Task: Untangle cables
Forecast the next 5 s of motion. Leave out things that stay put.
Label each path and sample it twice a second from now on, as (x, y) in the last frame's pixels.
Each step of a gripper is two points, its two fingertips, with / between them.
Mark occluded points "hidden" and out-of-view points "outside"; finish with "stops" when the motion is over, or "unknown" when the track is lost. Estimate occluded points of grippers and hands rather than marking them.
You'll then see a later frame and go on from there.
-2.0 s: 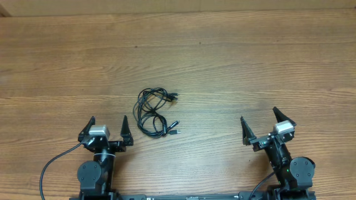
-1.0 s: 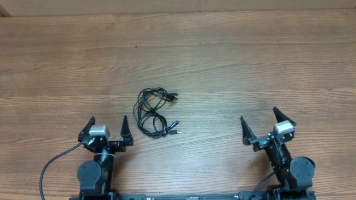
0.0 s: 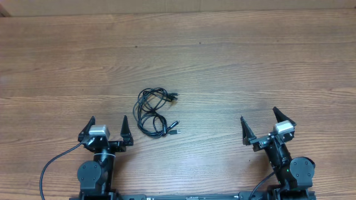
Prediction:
robot's left gripper: (96, 117)/(125, 117) (96, 117)/(125, 117) (96, 117)/(125, 117) (96, 120)/(127, 122) (87, 120)/(122, 123) (96, 115)/(129, 119) (103, 117)/(133, 119) (106, 120)/(135, 120) (106, 124)/(135, 124) (112, 128)/(140, 129) (132, 117)/(157, 125)

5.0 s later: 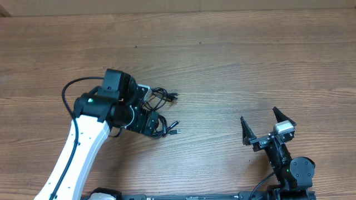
robot's left gripper: (132, 117)/(157, 125) (139, 116)/(162, 124) (144, 110)/(161, 119) (145, 113)/(159, 121) (149, 111)/(161, 118) (149, 116)/(160, 123) (154, 115)/(164, 121) (155, 116)/(163, 122) (155, 118)/(163, 123) (159, 120)/(160, 120) (156, 117)/(163, 122)

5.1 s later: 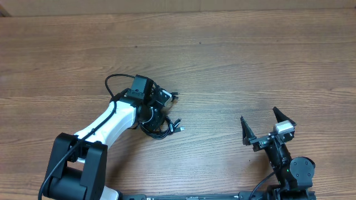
tangled black cable bundle: (156, 114) (156, 114) (159, 112) (163, 111) (163, 114) (162, 117) (165, 118) (169, 116) (173, 113) (176, 114) (179, 115)
robot's left gripper: (156, 117)/(163, 122) (157, 119)/(161, 122) (158, 123)/(158, 124) (152, 104)/(152, 105) (152, 105)/(152, 106) (157, 108)/(157, 108) (157, 108)/(157, 108) (160, 100)/(160, 100) (163, 100)/(163, 100) (166, 101)/(166, 101) (172, 106)/(172, 106)
robot's right gripper: (244, 117)/(273, 108) (244, 118)/(273, 108) (244, 117)/(273, 108) (244, 117)/(273, 108) (243, 118)/(272, 108) (231, 130)/(249, 116) (226, 124)/(235, 106) (227, 122)/(228, 114) (195, 132)/(201, 125) (171, 128)/(179, 119) (175, 118)/(176, 118)

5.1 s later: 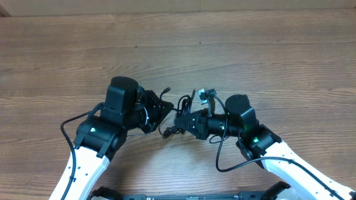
tangled black cable bundle: (180, 116) (180, 123) (185, 120) (193, 119) (194, 121) (196, 120) (191, 122) (188, 124) (189, 126) (190, 128) (192, 126)
robot's left gripper: (172, 106)/(172, 106) (160, 114)/(176, 94) (153, 120)/(174, 103) (161, 109)/(179, 114) (166, 102)/(188, 115) (171, 101)/(192, 112) (173, 99)/(193, 111) (181, 105)/(181, 105) (153, 102)/(153, 102) (133, 113)/(147, 107) (137, 119)/(161, 111)
robot's right gripper: (177, 120)/(177, 120) (176, 127)/(176, 127) (194, 118)/(194, 118) (199, 129)/(199, 129) (200, 130)/(200, 130) (200, 130)/(200, 130) (197, 132)/(197, 132) (194, 136)/(194, 136) (194, 136)/(194, 136) (194, 136)/(194, 136) (190, 119)/(190, 119)

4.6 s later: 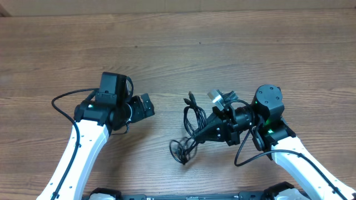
tangled black cable bundle: (190, 129) (192, 125) (195, 121) (197, 118) (196, 118) (194, 117) (193, 113) (194, 115) (189, 117) (186, 114) (186, 114)
robot's left gripper: (128, 117)/(152, 107) (139, 119)/(162, 111) (142, 123)/(164, 113) (169, 107)/(190, 112) (168, 99)/(187, 117) (176, 101)/(190, 118) (177, 91)/(194, 109) (194, 103)/(200, 111) (190, 107)/(190, 107) (183, 102)/(183, 102) (187, 104)/(188, 105)
robot's right gripper: (194, 135)/(194, 135) (189, 113)/(189, 113) (195, 98)/(195, 98) (198, 96)/(198, 96) (197, 98)/(198, 98) (197, 100)/(197, 101) (197, 100)/(197, 100) (197, 101)/(197, 101) (198, 94)/(201, 101) (198, 97)/(200, 101) (188, 103)/(191, 104)

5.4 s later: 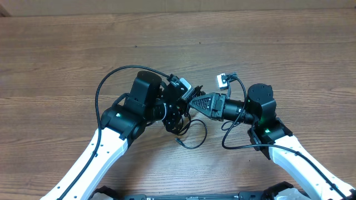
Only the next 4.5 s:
tangled black cable bundle: (186, 115) (183, 114) (181, 114) (179, 114) (175, 112) (177, 111) (184, 111) (185, 110) (186, 112) (185, 113)
robot's left gripper: (189, 106)/(189, 106) (191, 107)/(191, 108) (187, 105)/(187, 105) (173, 97)/(173, 97) (151, 94)/(151, 94) (182, 101)/(182, 102) (186, 101)/(186, 101) (184, 97)/(185, 97) (188, 99)/(188, 99) (185, 100)/(185, 100)
robot's right gripper: (189, 101)/(190, 102) (189, 101)/(190, 102) (190, 103)/(190, 103) (187, 107)/(187, 107) (186, 115)/(186, 115) (185, 107)/(192, 100) (183, 107)/(188, 101) (182, 108)/(188, 103) (183, 107)/(187, 103) (184, 105)/(184, 105)

